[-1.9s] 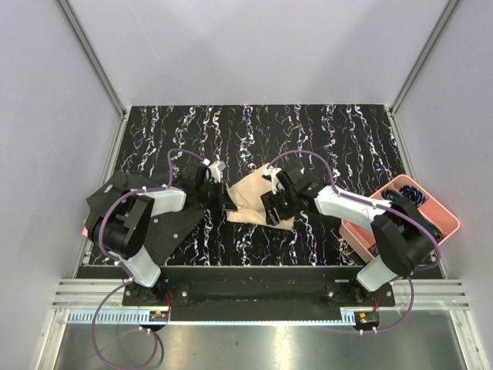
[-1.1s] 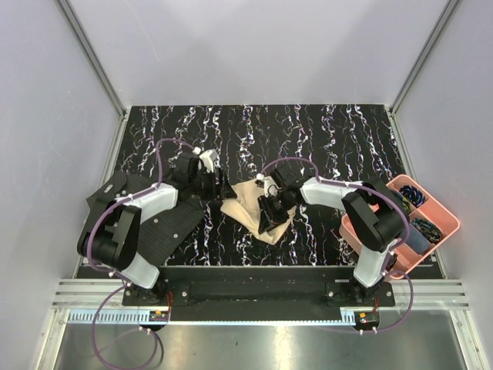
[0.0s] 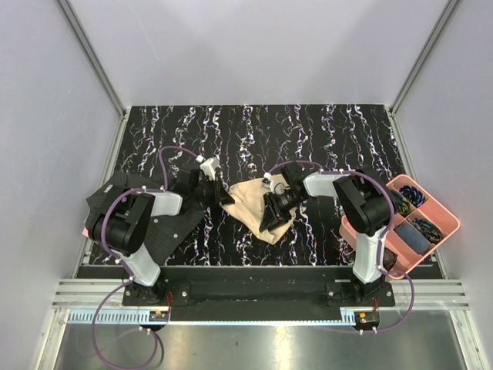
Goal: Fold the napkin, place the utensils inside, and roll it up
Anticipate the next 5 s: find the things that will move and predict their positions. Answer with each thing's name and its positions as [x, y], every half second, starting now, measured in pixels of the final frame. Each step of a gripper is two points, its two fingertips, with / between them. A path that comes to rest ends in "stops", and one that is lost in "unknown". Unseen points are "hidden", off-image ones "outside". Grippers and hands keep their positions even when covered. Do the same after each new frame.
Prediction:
robot's left gripper: [232, 201]/[233, 201] [233, 201]/[233, 201] [233, 204]/[233, 204] [232, 205]/[232, 205] [224, 202]/[235, 200] [214, 200]/[228, 198] [227, 199]/[237, 198] [238, 201]/[240, 201] stops
robot's right gripper: [261, 230]/[264, 231] [262, 214]/[275, 210] [239, 225]/[250, 210] [241, 225]/[248, 215] [244, 220]/[248, 216] [246, 223]/[249, 221] [248, 223]/[250, 222] [249, 222]/[251, 222] [251, 211]/[260, 208] [243, 227]/[253, 212] [248, 226]/[256, 214]

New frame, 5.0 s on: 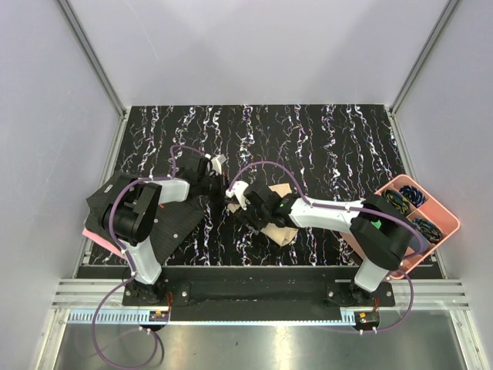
beige cloth napkin: [267, 211] [265, 212] [265, 216] [264, 221] [264, 221] [265, 220] [264, 220] [263, 220] [263, 223] [260, 224] [258, 227]
robot's left gripper: [239, 202]/[239, 202] [233, 199]/[242, 197] [219, 196]/[230, 194] [229, 200]/[236, 200] [237, 205]/[238, 205] [238, 206]/[238, 206] [239, 205]/[239, 205] [240, 204]/[240, 204] [237, 202]/[243, 200] [222, 194]/[232, 192] [227, 202]/[234, 201]
robot's right gripper: [248, 226]/[256, 214] [248, 223]/[253, 217] [249, 225]/[251, 223] [247, 229]/[249, 228] [247, 230]/[248, 229] [245, 228]/[250, 225] [242, 223]/[252, 211] [247, 226]/[255, 215] [249, 225]/[253, 219] [246, 226]/[249, 223] [246, 229]/[248, 228]

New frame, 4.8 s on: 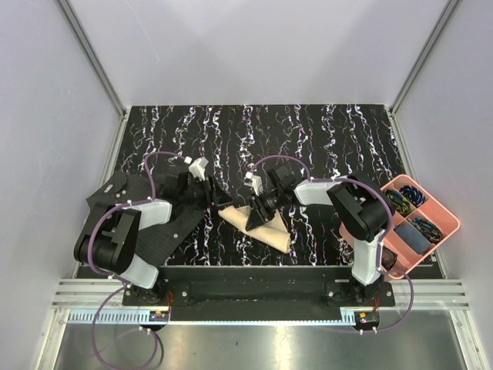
beige cloth napkin: [259, 227] [258, 226] [257, 224] [256, 222] [257, 218] [257, 213] [255, 213] [255, 214] [255, 214] stops
robot's left gripper: [224, 200]/[232, 199] [233, 207]/[235, 206] [234, 209]/[234, 209] [235, 208]/[235, 208] [235, 207]/[235, 207] [231, 198]/[238, 196] [221, 199]/[229, 197] [219, 203]/[229, 201] [220, 206]/[227, 205] [226, 205]/[226, 205] [227, 202]/[227, 202]
robot's right gripper: [247, 229]/[249, 227] [246, 229]/[248, 228] [247, 222]/[255, 216] [241, 226]/[250, 212] [244, 228]/[253, 213] [244, 220]/[252, 208] [246, 214]/[250, 208] [245, 216]/[248, 213] [245, 215]/[249, 213] [244, 214]/[250, 212] [249, 215]/[260, 202]

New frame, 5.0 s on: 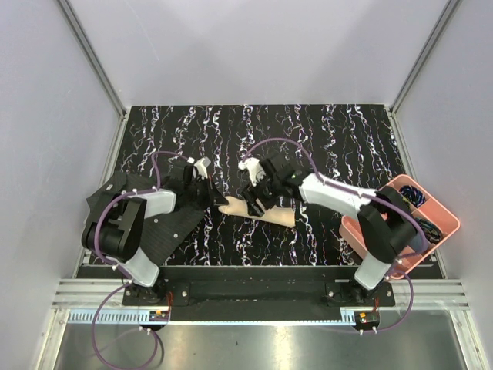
robot's left gripper: [227, 202]/[227, 202] [227, 201]/[227, 201] [227, 200]/[228, 199] [217, 193]/[229, 190] [220, 197]/[228, 196] [226, 201]/[231, 200] [230, 199]/[230, 199] [231, 197]/[231, 197] [232, 195]/[232, 195] [227, 197]/[235, 193] [223, 195]/[234, 191]
robot's right gripper: [250, 214]/[260, 202] [248, 219]/[257, 204] [249, 215]/[256, 201] [251, 207]/[255, 201] [250, 215]/[253, 211] [248, 215]/[251, 213] [247, 213]/[254, 208] [242, 207]/[252, 193] [243, 216]/[252, 199] [245, 211]/[253, 199] [248, 208]/[253, 204]

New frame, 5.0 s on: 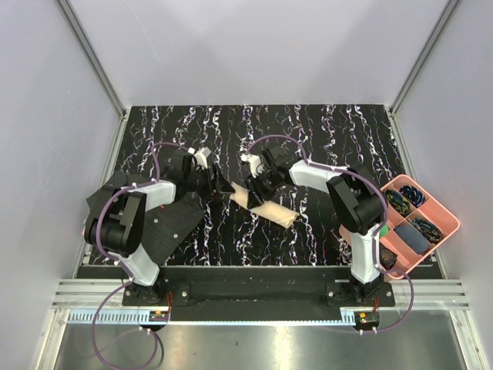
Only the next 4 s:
beige cloth napkin: [264, 206] [259, 212] [258, 213] [258, 212] [258, 212] [261, 209] [273, 201] [294, 193] [294, 193]
robot's left gripper: [223, 194]/[234, 190] [230, 194]/[235, 192] [234, 195]/[234, 195] [235, 194]/[235, 194] [235, 194]/[235, 194] [231, 192]/[238, 190] [226, 182]/[236, 179] [221, 183]/[232, 180] [208, 177]/[226, 173]
robot's right gripper: [249, 208]/[254, 203] [244, 212]/[248, 209] [246, 206]/[258, 199] [240, 217]/[251, 197] [248, 217]/[258, 198] [249, 211]/[256, 202] [256, 200]/[264, 196] [286, 181]/[298, 182] [283, 179]/[305, 180]

